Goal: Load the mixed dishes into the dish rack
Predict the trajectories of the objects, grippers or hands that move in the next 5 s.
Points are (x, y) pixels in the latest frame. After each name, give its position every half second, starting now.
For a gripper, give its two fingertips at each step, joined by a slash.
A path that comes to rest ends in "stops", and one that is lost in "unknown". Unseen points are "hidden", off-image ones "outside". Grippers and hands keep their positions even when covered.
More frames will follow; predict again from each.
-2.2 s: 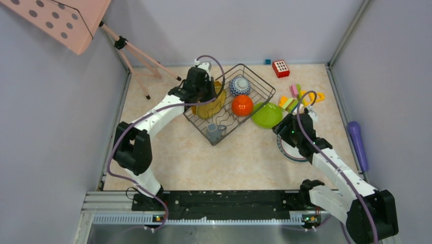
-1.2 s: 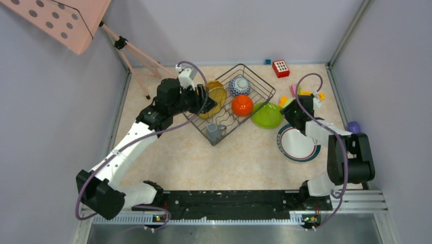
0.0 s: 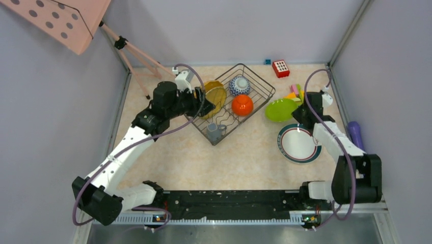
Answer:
lime green plate: (281, 110) (267, 110) (253, 111) (247, 115) (241, 109) (227, 100) (219, 99) hidden hidden hidden hidden
robot's left gripper: (206, 105)/(215, 106) (219, 109)/(229, 109) (225, 103)/(233, 104) (232, 107)/(236, 107) (233, 108)/(233, 108) (215, 94)/(216, 94) (208, 94)/(208, 95) (210, 103)/(210, 103) (209, 101)/(210, 101) (210, 97)/(210, 97) (214, 105)/(214, 105)
robot's right gripper: (296, 113)/(296, 114) (294, 104)/(295, 104) (269, 106)/(269, 106) (263, 109)/(263, 109) (259, 102)/(267, 100) (270, 98)/(283, 98) (272, 105)/(286, 106) (271, 106)/(285, 106) (271, 106)/(285, 106) (271, 106)/(285, 106) (272, 110)/(286, 110)

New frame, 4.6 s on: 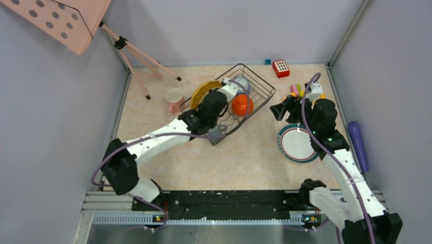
white plate with teal rim: (298, 143) (298, 143) (298, 143) (298, 143) (298, 143) (299, 142) (301, 139) (297, 125) (278, 116) (263, 117) (256, 118)
robot's left gripper: (212, 98)/(212, 99) (215, 107)/(215, 107) (208, 107)/(222, 116) (206, 100)/(225, 109) (217, 119)/(233, 129) (219, 121)/(234, 131) (217, 121)/(233, 131) (230, 124)/(244, 132) (240, 116)/(250, 119) (234, 108)/(241, 109) (240, 109)/(240, 109)
robot's right gripper: (271, 107)/(285, 107) (272, 112)/(286, 113) (283, 124)/(299, 132) (290, 139)/(303, 154) (292, 154)/(302, 171) (296, 156)/(299, 167) (306, 153)/(306, 153) (311, 141)/(311, 141) (297, 126)/(298, 126) (285, 123)/(285, 123) (280, 123)/(283, 124)

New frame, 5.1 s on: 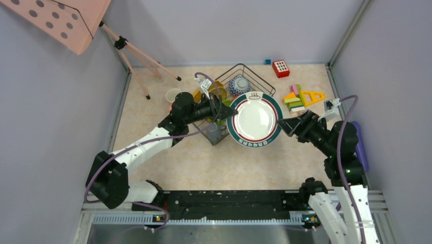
white plate with teal rim: (254, 119) (228, 98) (203, 85) (211, 88) (213, 94) (215, 100) (216, 105) stops
robot's left gripper: (237, 111)/(237, 111) (209, 91)/(209, 91) (188, 81)/(188, 81) (198, 84)/(199, 84) (204, 88)/(204, 88) (207, 95)/(207, 95) (205, 96)/(213, 102) (183, 82)/(201, 84) (149, 96)/(164, 84) (157, 101)/(167, 93) (163, 104)/(164, 103)

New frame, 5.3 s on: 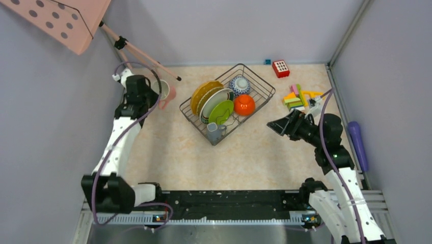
pink mug: (164, 92) (194, 90) (218, 96) (228, 100) (235, 104) (234, 102) (243, 94) (245, 104) (245, 104) (248, 89) (248, 83)
robot's left gripper: (156, 95)/(156, 95) (190, 92)/(190, 92) (215, 96)/(215, 95) (224, 99)/(224, 99) (230, 103)/(230, 103) (226, 102)/(227, 94) (183, 97)/(189, 88) (173, 103)/(181, 94) stops
robot's right gripper: (269, 123)/(278, 126) (261, 117)/(266, 112) (249, 112)/(251, 104) (242, 106)/(245, 98) (236, 106)/(239, 98) (235, 101)/(239, 98) (242, 87)/(253, 95) (241, 97)/(254, 104) (240, 101)/(253, 108) (244, 78)/(257, 87) (244, 77)/(258, 76)

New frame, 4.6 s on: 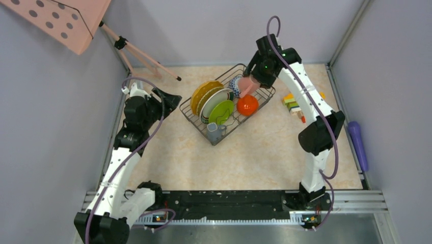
pink mug: (248, 86) (248, 83) (255, 91) stops
robot's left gripper: (171, 105)/(180, 97) (173, 105)/(181, 98) (174, 106)/(182, 99) (174, 106)/(182, 99) (174, 106)/(182, 99) (173, 106)/(182, 98) (166, 118)/(176, 110) (154, 125)/(171, 119) (146, 125)/(164, 121) (146, 119)/(164, 115) (146, 118)/(164, 114)
robot's right gripper: (246, 77)/(259, 85) (243, 77)/(257, 75) (250, 83)/(263, 77) (249, 89)/(261, 85) (250, 89)/(264, 89) (249, 80)/(268, 80) (264, 87)/(285, 87) (282, 118)/(302, 121) (292, 123)/(311, 126) (291, 116)/(310, 118) (291, 116)/(310, 118)

